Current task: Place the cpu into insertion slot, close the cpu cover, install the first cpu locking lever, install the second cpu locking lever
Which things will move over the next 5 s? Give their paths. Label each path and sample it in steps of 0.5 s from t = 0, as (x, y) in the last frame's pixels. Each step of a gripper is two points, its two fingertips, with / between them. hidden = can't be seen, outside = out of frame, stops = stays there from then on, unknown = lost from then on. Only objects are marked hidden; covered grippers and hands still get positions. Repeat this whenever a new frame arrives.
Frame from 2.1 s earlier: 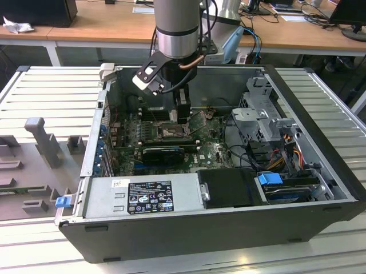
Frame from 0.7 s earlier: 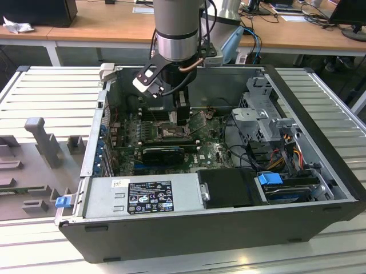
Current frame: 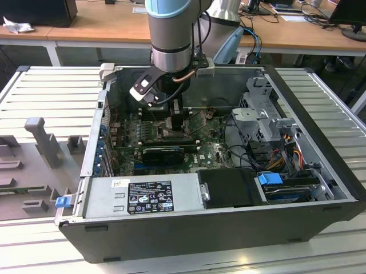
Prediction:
gripper: (176, 131)/(175, 119) (175, 134)/(173, 122) (174, 135)/(173, 123) stops

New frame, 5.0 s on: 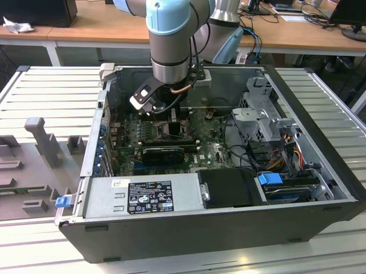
gripper: (174, 138)/(173, 124) (174, 136)/(173, 124) (174, 137)/(172, 125) (174, 137)/(172, 125) (174, 137)/(172, 125) (174, 138)/(172, 124) (174, 135)/(172, 124) (174, 132)/(173, 127) (173, 128)/(173, 128) stops

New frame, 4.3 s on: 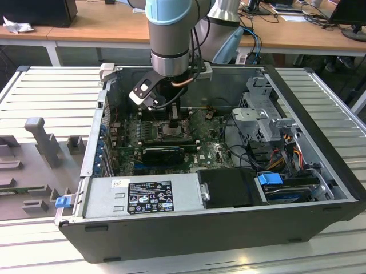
gripper: (173, 128)/(173, 127) (174, 127)/(174, 127) (175, 127)/(175, 127) (175, 125)/(175, 125) (175, 122)/(175, 122) (175, 121)/(175, 120) (176, 119)/(176, 119) (181, 119)/(181, 119) (181, 114)/(181, 114) (183, 114)/(183, 114) (186, 114)/(186, 114)

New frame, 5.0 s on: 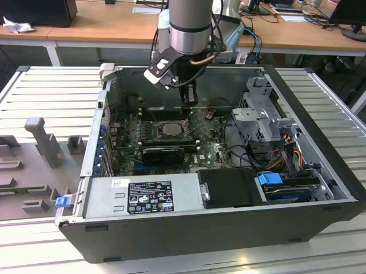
metal CPU socket cover: (196, 122) (196, 122) (196, 122) (196, 122) (196, 122) (196, 122) (196, 122) (196, 122) (195, 122) (192, 121) (187, 120)
gripper: (186, 114)/(186, 114) (188, 114)/(188, 114) (189, 114)/(189, 114) (191, 112)/(191, 112) (199, 112)/(199, 112) (202, 114)/(202, 113) (206, 115)/(206, 115) (210, 115)/(210, 115) (210, 118)/(210, 117) (204, 118)/(204, 118) (194, 118)/(194, 118)

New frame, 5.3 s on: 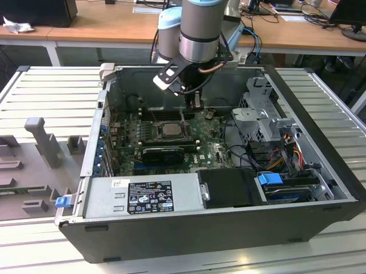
metal CPU socket cover: (184, 120) (177, 125) (173, 128) stops
gripper: (190, 118)/(190, 118) (185, 121)/(185, 120) (183, 123)/(183, 123) (178, 123)/(178, 123) (174, 124)/(174, 124) (173, 124)/(173, 124) (173, 123)/(173, 123) (173, 123)/(173, 123) (173, 122)/(173, 122) (173, 117)/(173, 117) (173, 112)/(173, 112)

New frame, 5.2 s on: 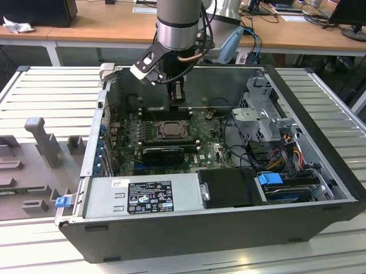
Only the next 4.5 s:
gripper: (173, 111)/(173, 111) (173, 108)/(173, 108) (174, 101)/(174, 101) (173, 101)/(173, 101) (173, 101)/(173, 101) stops

